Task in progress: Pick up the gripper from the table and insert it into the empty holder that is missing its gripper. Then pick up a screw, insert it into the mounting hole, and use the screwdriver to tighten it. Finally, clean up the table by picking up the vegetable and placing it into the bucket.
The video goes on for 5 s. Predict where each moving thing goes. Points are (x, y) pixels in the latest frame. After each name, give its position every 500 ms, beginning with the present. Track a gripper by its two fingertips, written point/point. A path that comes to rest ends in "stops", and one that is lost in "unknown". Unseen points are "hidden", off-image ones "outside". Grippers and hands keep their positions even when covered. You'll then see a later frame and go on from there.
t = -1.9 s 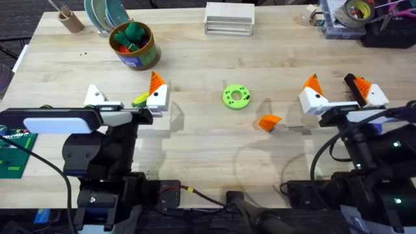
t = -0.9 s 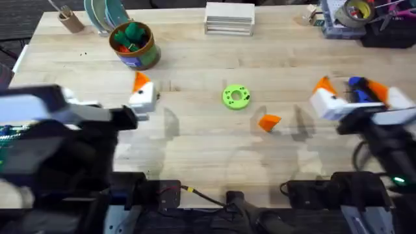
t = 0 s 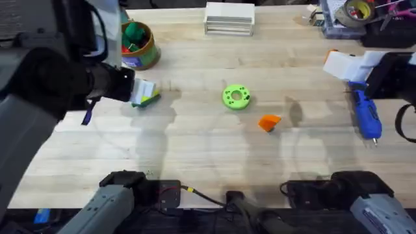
left gripper: (107, 81)/(148, 88) (114, 74)/(157, 82) (121, 66)/(166, 77) (128, 58)/(175, 70) (132, 43)/(185, 57) (133, 25)/(193, 43) (124, 2)/(194, 3) (120, 7)/(199, 19) (120, 33)/(200, 62) (132, 56)/(203, 82) (142, 70)/(205, 94)
right gripper: (334, 50)/(366, 58) (335, 48)/(366, 57) (335, 46)/(366, 56) (335, 52)/(365, 61) (329, 90)/(360, 92) (324, 121)/(356, 118) stops

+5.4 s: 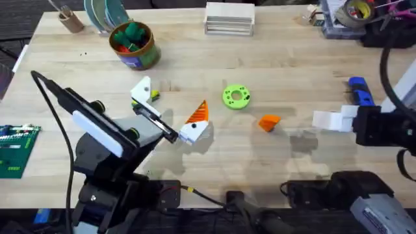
left gripper: (148, 77)/(205, 100) (148, 77)/(205, 100) (168, 85)/(218, 119) (183, 94)/(226, 135) (189, 99)/(228, 142) stops
right gripper: (324, 121)/(356, 118) (324, 121)/(356, 118) (324, 121)/(356, 118) (324, 121)/(356, 118) (322, 121)/(354, 117) (304, 125)/(335, 116) (275, 129)/(304, 112) (265, 128)/(289, 108) (264, 132)/(281, 114) (266, 126)/(278, 114) (267, 121)/(274, 114)

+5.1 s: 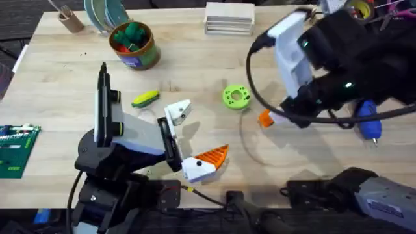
orange gripper finger piece: (268, 118) (237, 99) (213, 99) (200, 115) (195, 112) (190, 107) (183, 104) (179, 103) (184, 106) (190, 112) (196, 118)
left gripper: (190, 100)/(229, 144) (190, 100)/(229, 144) (190, 100)/(229, 145) (189, 99)/(229, 144) (186, 97)/(227, 140) (181, 94)/(224, 133) (176, 91)/(222, 126) (175, 92)/(221, 124) (185, 99)/(224, 133) (200, 109)/(226, 145) (215, 118)/(229, 157)
right gripper: (268, 120)/(274, 114) (238, 97)/(241, 99) (216, 94)/(219, 100) (207, 108)/(210, 116) (200, 105)/(204, 113) (194, 99)/(199, 108) (184, 97)/(190, 106) (180, 96)/(185, 106) (182, 97)/(188, 107) (185, 97)/(192, 107) (188, 97)/(197, 108)

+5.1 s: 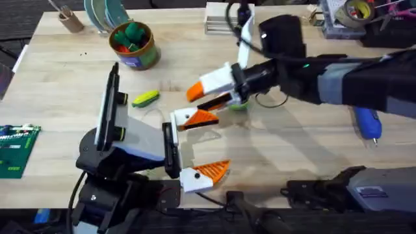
right gripper: (188, 98)/(198, 108) (214, 60)/(226, 72) (236, 73)/(247, 75) (243, 89)/(253, 86) (241, 101)/(252, 94) (243, 101)/(251, 95) (244, 100)/(251, 95) stops

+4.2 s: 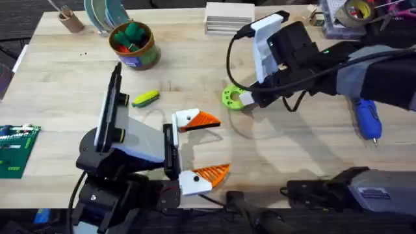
green ring-shaped screw holder: (235, 98) (235, 97) (237, 96) (239, 95) (242, 93) (242, 93) (242, 93) (242, 93) (242, 93) (243, 87) (246, 88)

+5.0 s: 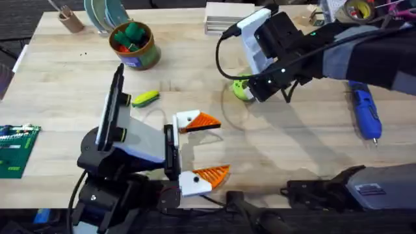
right gripper: (250, 95)/(253, 92) (246, 87)/(249, 85) (242, 79)/(244, 77) (237, 72)/(240, 70) (208, 92)/(211, 91) (192, 107)/(195, 106) (188, 113)/(192, 112) (187, 116)/(191, 115) (187, 118)/(190, 117) (189, 100)/(205, 90) (199, 77)/(229, 58)

